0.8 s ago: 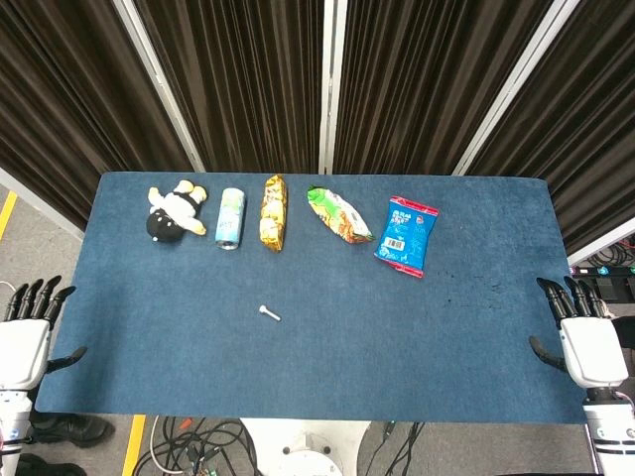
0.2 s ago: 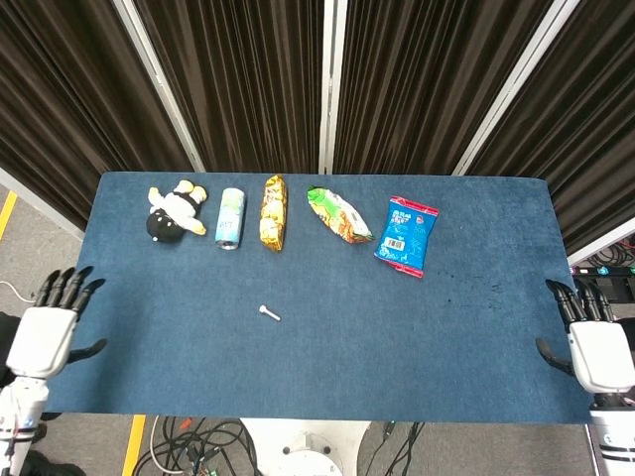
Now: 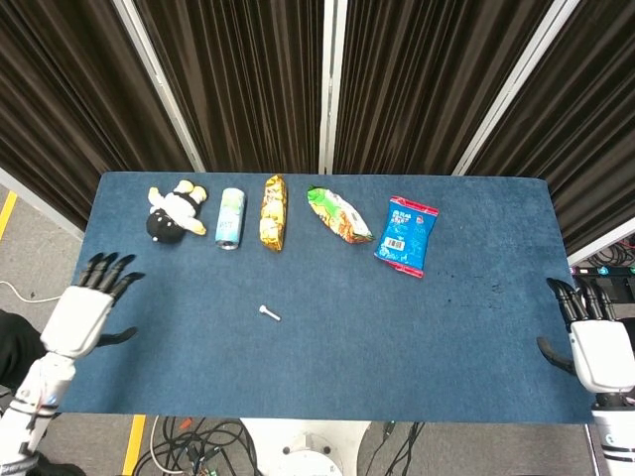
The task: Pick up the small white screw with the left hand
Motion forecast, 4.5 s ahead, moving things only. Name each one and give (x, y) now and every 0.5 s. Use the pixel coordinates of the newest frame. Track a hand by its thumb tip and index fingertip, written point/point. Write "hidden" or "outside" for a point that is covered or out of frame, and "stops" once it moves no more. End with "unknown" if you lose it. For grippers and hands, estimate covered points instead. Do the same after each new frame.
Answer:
left robot hand: (137, 328)/(144, 275) (205, 311)/(221, 281) (262, 310)/(276, 289) (270, 314)/(286, 292) (272, 316)/(288, 297) (275, 317)/(290, 298) (277, 318)/(289, 300) (284, 318)/(287, 309) (279, 315)/(283, 305) (275, 312)/(280, 301)

